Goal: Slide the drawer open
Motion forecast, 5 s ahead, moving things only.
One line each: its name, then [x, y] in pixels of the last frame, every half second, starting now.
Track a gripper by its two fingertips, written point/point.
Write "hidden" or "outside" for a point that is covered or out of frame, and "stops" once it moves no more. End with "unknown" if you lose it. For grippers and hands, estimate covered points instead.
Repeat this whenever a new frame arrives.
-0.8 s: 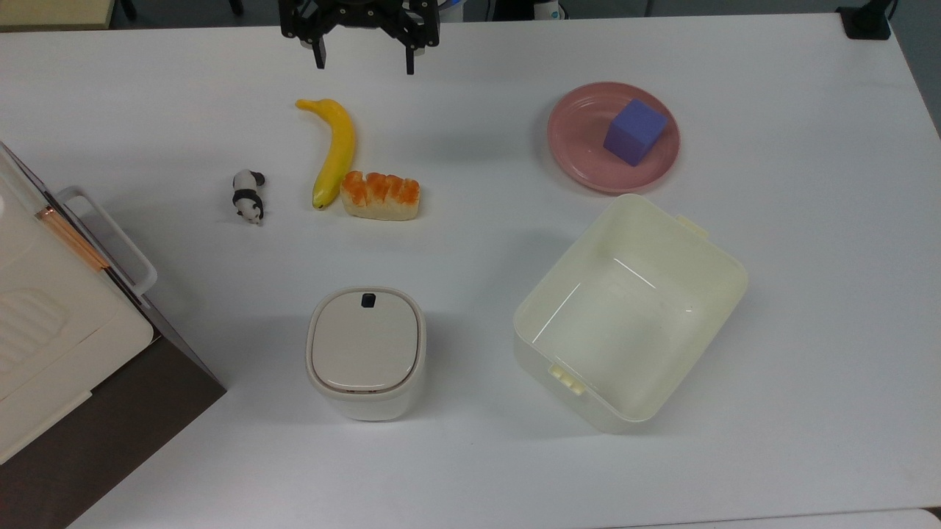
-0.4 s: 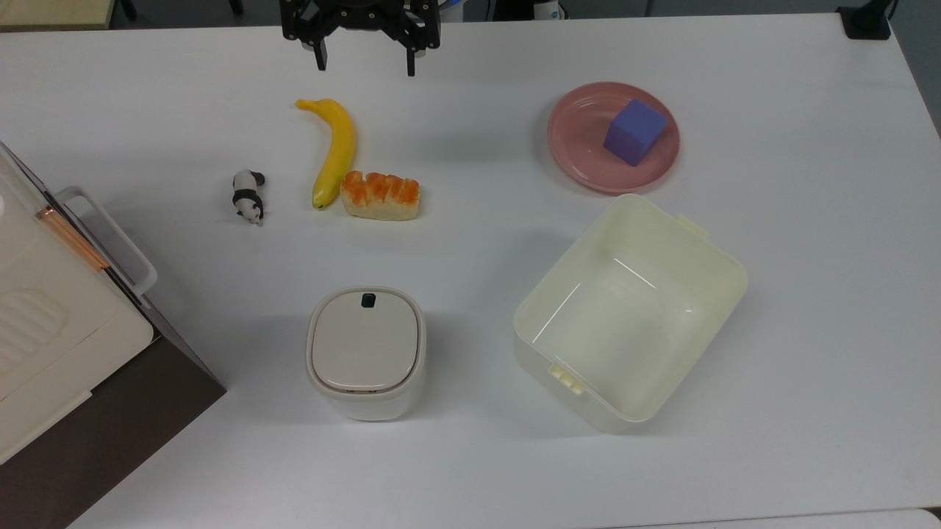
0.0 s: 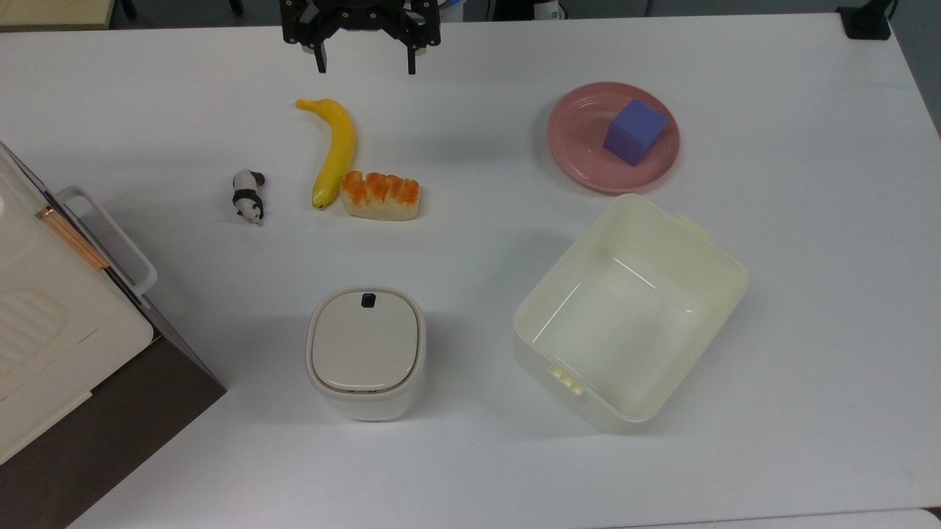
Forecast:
wooden drawer with white handle: [51, 275] [51, 275] [51, 275] [51, 275] [51, 275] [51, 275] [52, 274] [55, 272] [57, 272] [64, 268] [94, 250]
gripper: [327, 67]/[409, 69] [310, 74]/[391, 61] [286, 101]/[364, 83] [216, 148]/[291, 126] [154, 197]/[227, 171] [123, 225]/[194, 197] [110, 243]/[169, 221] [116, 241]/[137, 234] [120, 241]/[130, 238] [123, 239]/[133, 236] [162, 217]/[171, 214]

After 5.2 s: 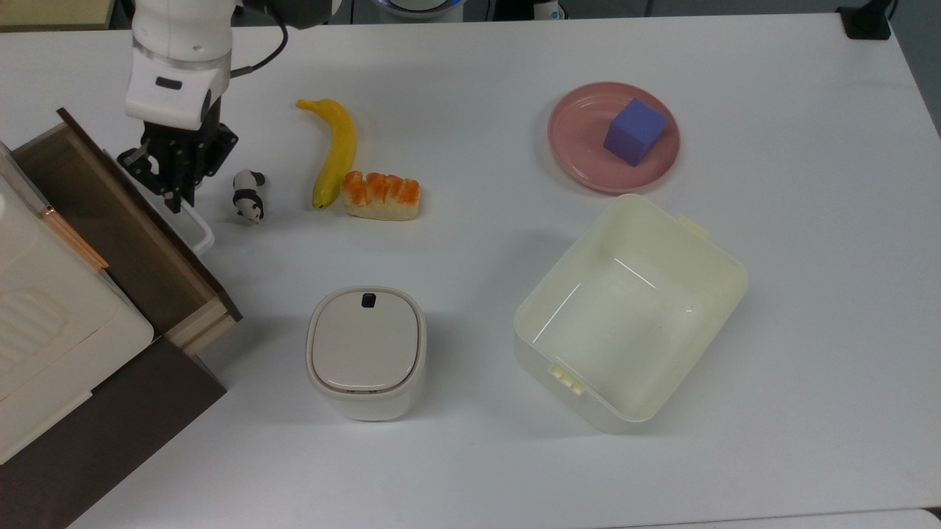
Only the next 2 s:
wooden drawer with white handle: [110, 240] [133, 225] stops
gripper: [175, 209]/[184, 206] [199, 195]/[209, 191] [221, 189]/[275, 166] [332, 177]/[402, 159] [355, 111]/[432, 113]

